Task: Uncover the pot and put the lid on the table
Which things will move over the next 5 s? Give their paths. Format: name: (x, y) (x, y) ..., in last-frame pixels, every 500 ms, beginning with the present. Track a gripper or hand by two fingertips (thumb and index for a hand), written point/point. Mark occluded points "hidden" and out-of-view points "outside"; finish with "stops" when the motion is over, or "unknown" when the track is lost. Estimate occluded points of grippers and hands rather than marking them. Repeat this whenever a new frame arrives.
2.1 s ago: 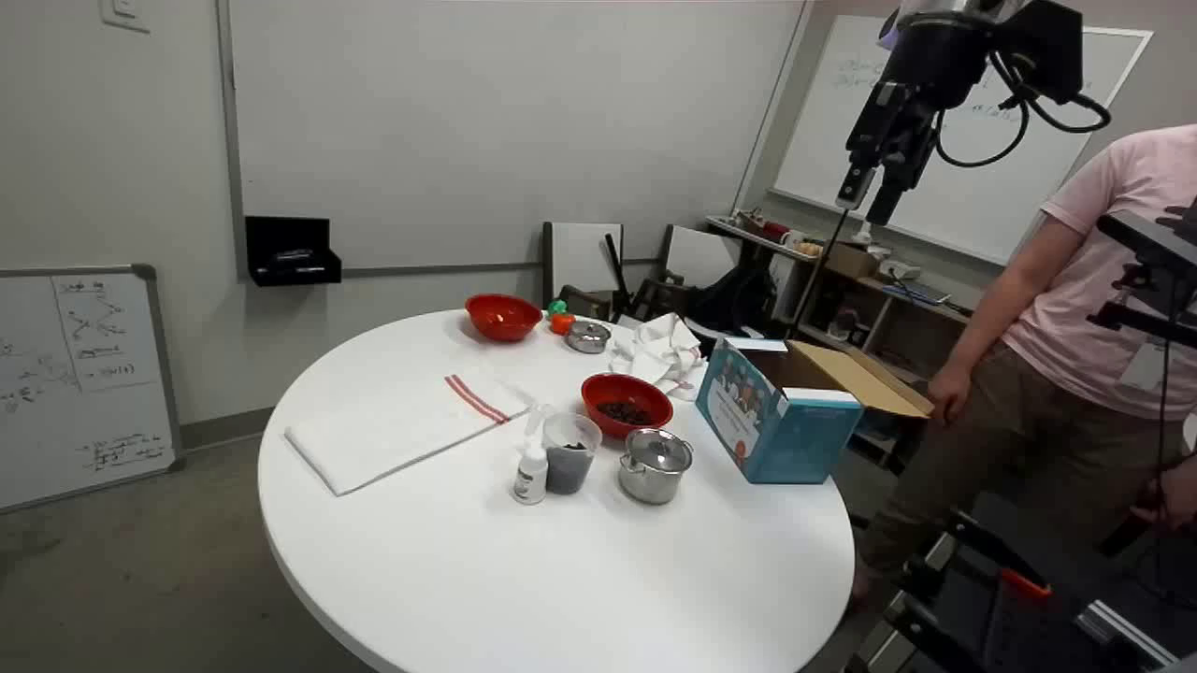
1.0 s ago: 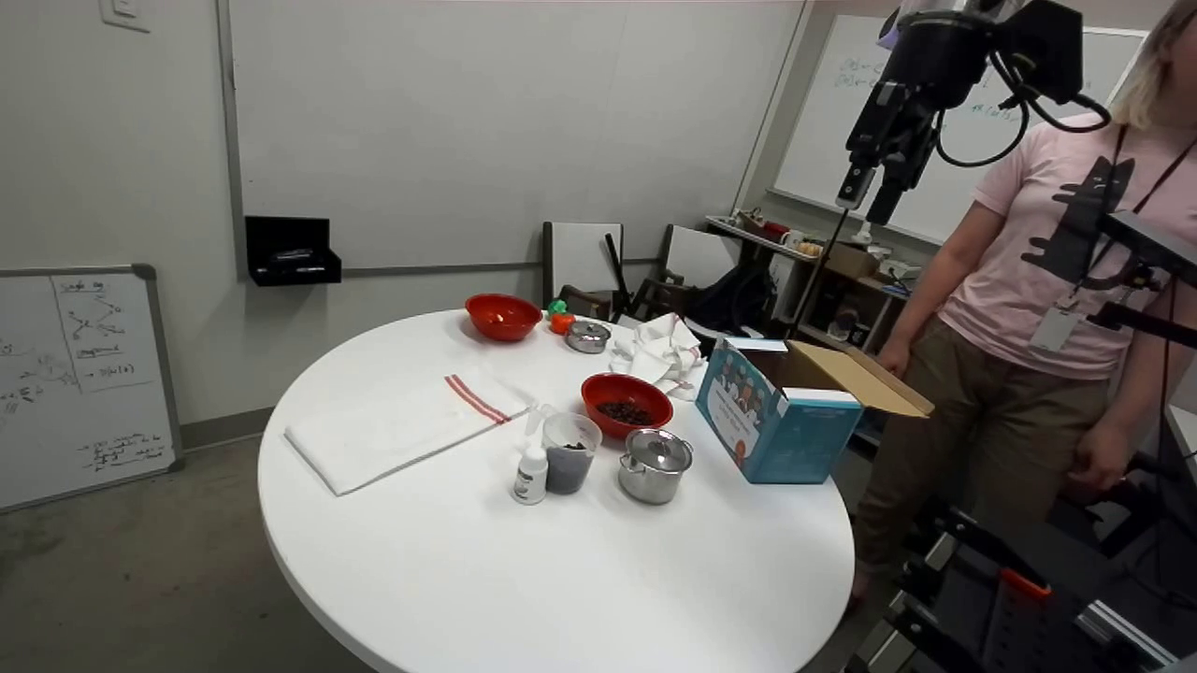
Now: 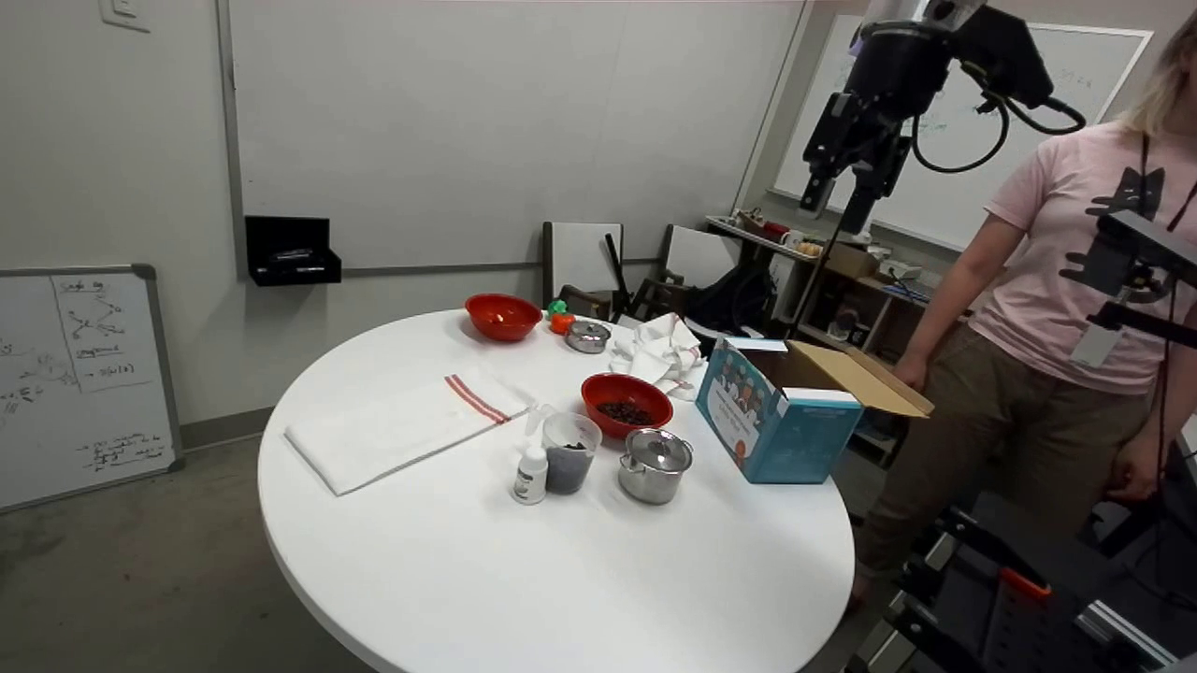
human hand on the left: (896, 387)/(903, 398) (945, 427)/(956, 442) stops
human hand on the right: (1111, 484)/(1118, 499) outside (1182, 518)/(1191, 533) outside outside outside outside outside outside outside outside
gripper: (848, 231)/(809, 218) (794, 272)/(746, 268) (765, 303)/(716, 302) (765, 308)/(716, 307) (770, 324)/(725, 335) (750, 358)/(703, 373) (719, 388)/(676, 405) (697, 395)/(653, 410) (688, 410)/(644, 422) (682, 426)/(637, 436) (691, 439)/(643, 445)

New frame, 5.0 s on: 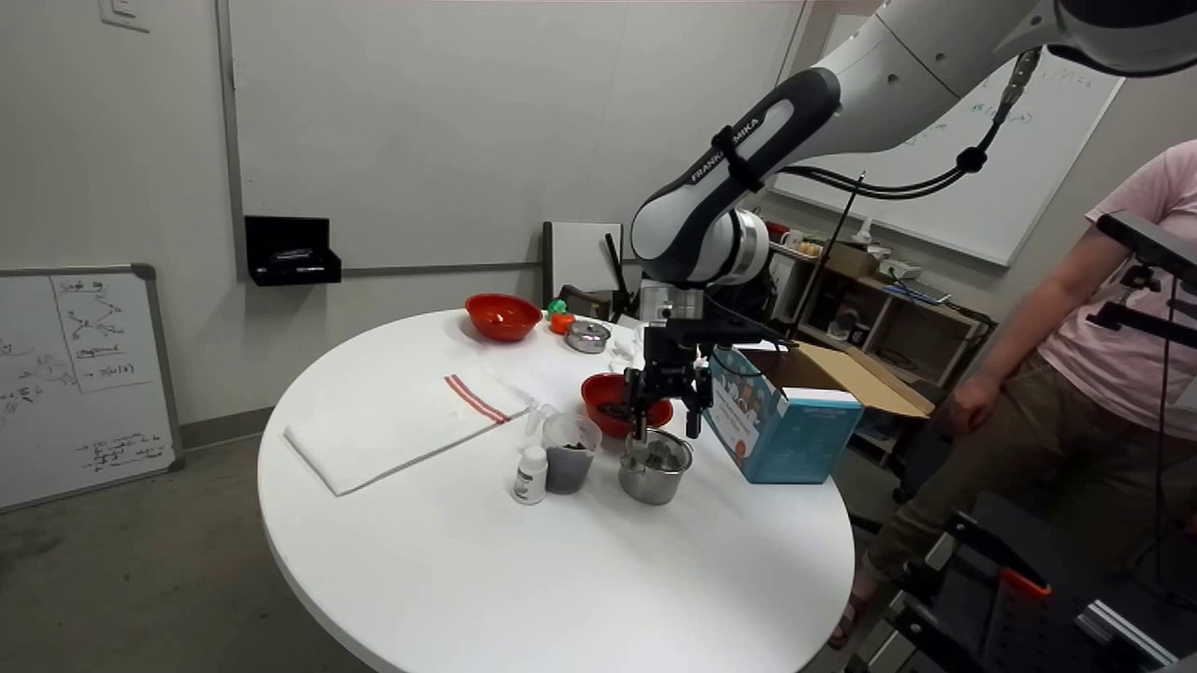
gripper: (691, 439)/(643, 445) (696, 445)/(645, 451) (695, 421)/(646, 426) (693, 416)/(644, 420) (692, 421)/(644, 427) (689, 424)/(641, 431) (687, 431)/(639, 438) (691, 442)/(642, 448) (677, 451)/(652, 454) (666, 452)/(665, 452) (670, 437)/(669, 437)

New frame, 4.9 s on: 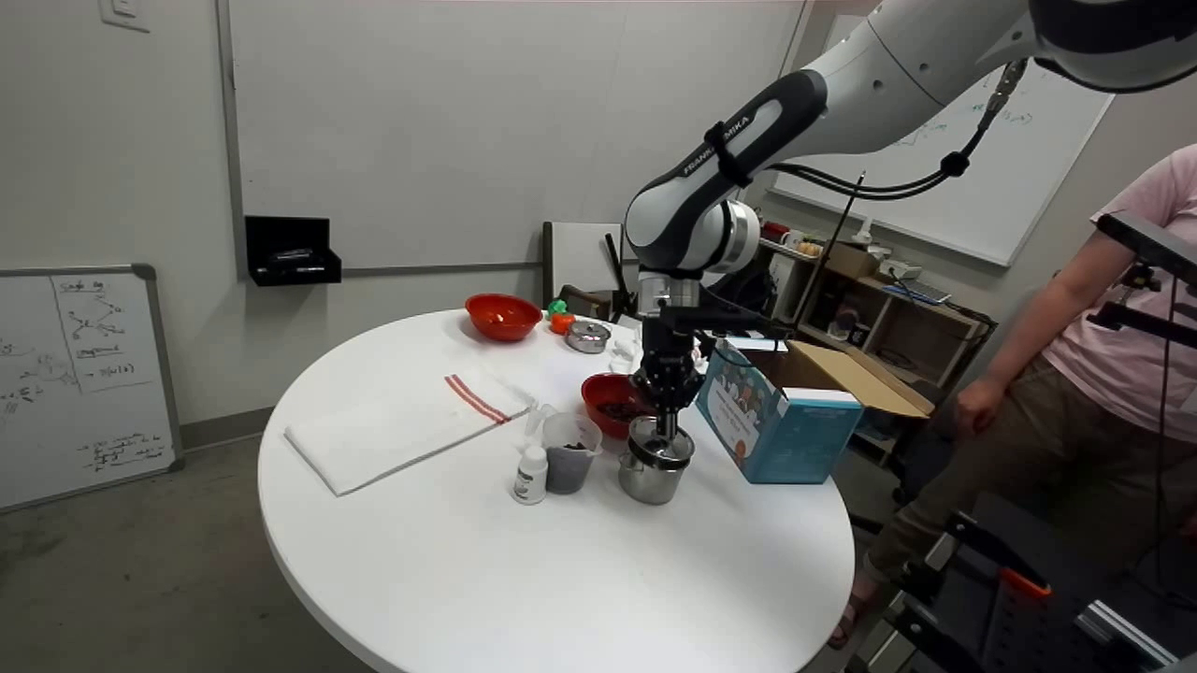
steel pot lid: (660, 439) (662, 406) (656, 393) (650, 401) (646, 414) (641, 422) (628, 444) (609, 477) (605, 495) (610, 507) (616, 504)
gripper: (669, 440)/(668, 440) (671, 408)/(670, 408) (658, 382)/(657, 383) (668, 407)/(667, 407) (652, 419)/(651, 419) (654, 419)/(653, 419) (627, 448)/(626, 448) (612, 484)/(611, 484) (619, 499)/(618, 499) (622, 511)/(621, 512) (627, 506)/(626, 507)

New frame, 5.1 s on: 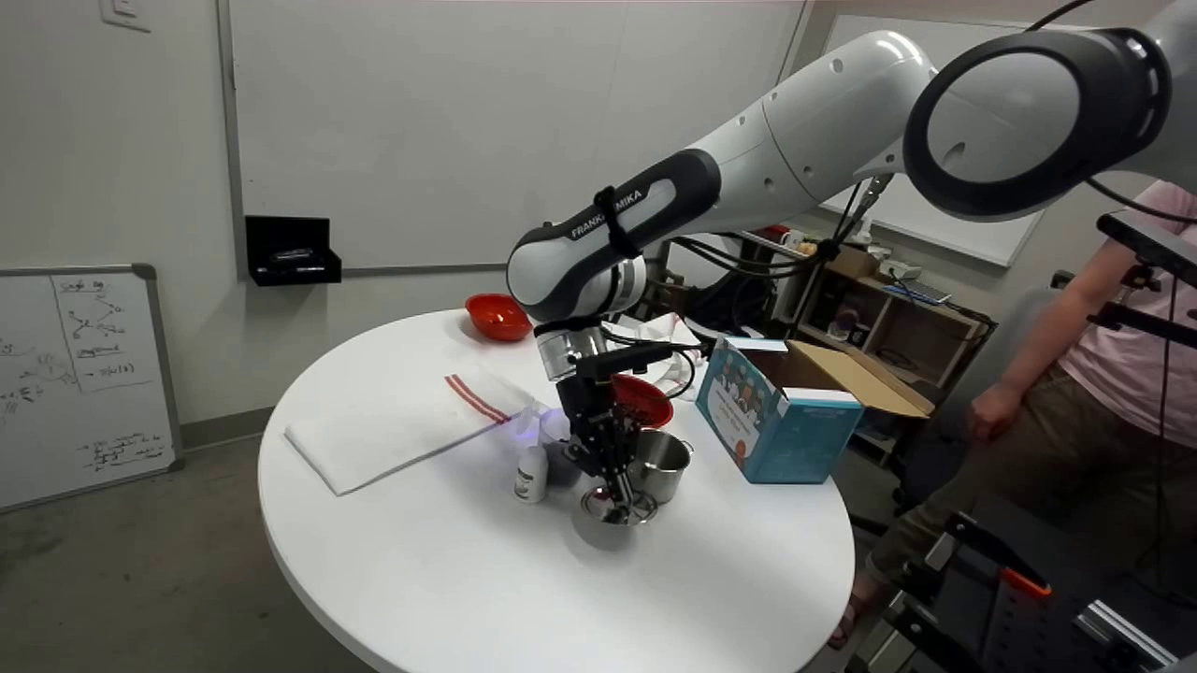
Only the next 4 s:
clear measuring cup with dark contents: (565, 451) (559, 445) (556, 441) (544, 436) (531, 429) (527, 426) stops
gripper: (628, 504)/(627, 505) (630, 486)/(629, 487) (627, 480)/(626, 481) (618, 478)/(618, 479) (615, 492)/(614, 493) (617, 488)/(605, 499) (616, 465)/(586, 493) (608, 438)/(573, 466) (608, 420)/(573, 446)

